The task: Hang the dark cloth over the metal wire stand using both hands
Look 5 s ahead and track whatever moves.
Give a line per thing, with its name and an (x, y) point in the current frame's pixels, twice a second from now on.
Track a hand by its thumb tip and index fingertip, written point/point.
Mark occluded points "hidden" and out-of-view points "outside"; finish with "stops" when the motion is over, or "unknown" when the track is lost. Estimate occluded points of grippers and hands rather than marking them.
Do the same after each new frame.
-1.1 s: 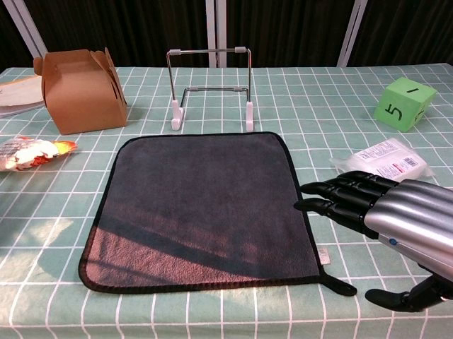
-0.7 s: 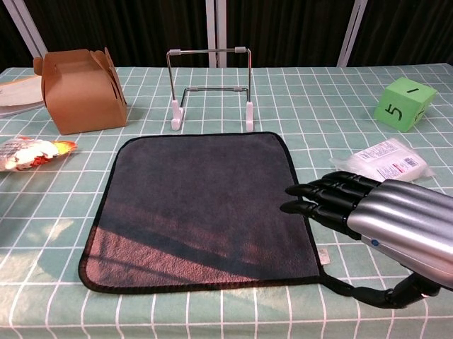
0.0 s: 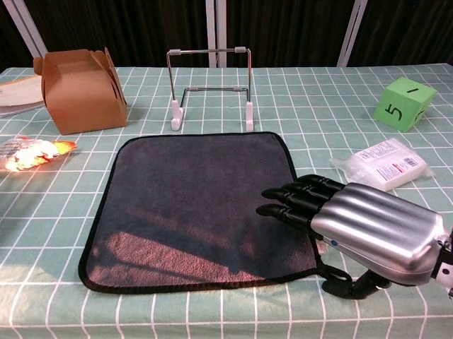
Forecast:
dark grey and blue cloth: (203, 206) (201, 205) (199, 207) (197, 207) (190, 181) (187, 147) (187, 125) (184, 111) (184, 104) stops
left robot hand: outside outside outside outside outside (39, 162)/(46, 135) (83, 146)/(92, 109) (111, 169)/(106, 113) (117, 195)/(124, 132) (125, 180)/(133, 129) (153, 192)/(160, 151)
right robot hand: (323, 285)/(256, 210) (299, 266)/(257, 221) (287, 249)/(269, 227) (287, 228)/(289, 219) (245, 158)/(245, 148) (198, 91)/(196, 82) (183, 57)/(179, 48) (177, 45)/(173, 36) (177, 40)/(173, 30) stops

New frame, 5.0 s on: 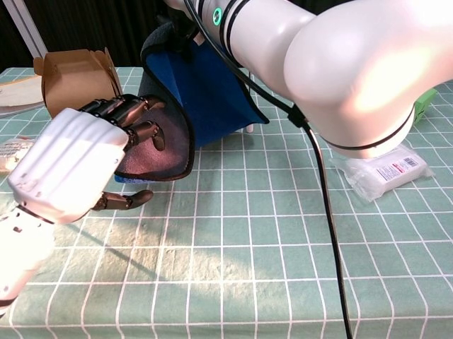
dark grey and blue cloth: (186, 104) (185, 102) (187, 101) (194, 101) (204, 101) (202, 101) (208, 81) (205, 56) (199, 47) (200, 59) (205, 81)
left robot hand: (152, 193)/(161, 149) (150, 179)/(152, 163) (138, 164)/(138, 156) (117, 142)/(114, 134) (74, 106)/(71, 97) (83, 83)/(76, 73) (120, 32)/(116, 24) (111, 3)/(108, 0) (106, 3)/(104, 0) (102, 5)/(99, 0) (89, 1)/(82, 0)
right robot hand: (176, 41)/(173, 32) (176, 40)/(172, 31) (181, 40)/(178, 31) (207, 43)/(205, 33) (270, 57)/(269, 46) (289, 71)/(290, 57) (273, 25)/(274, 13) (259, 13)/(258, 2) (252, 11)/(250, 1) (239, 20)/(236, 5) (228, 22)/(228, 0)

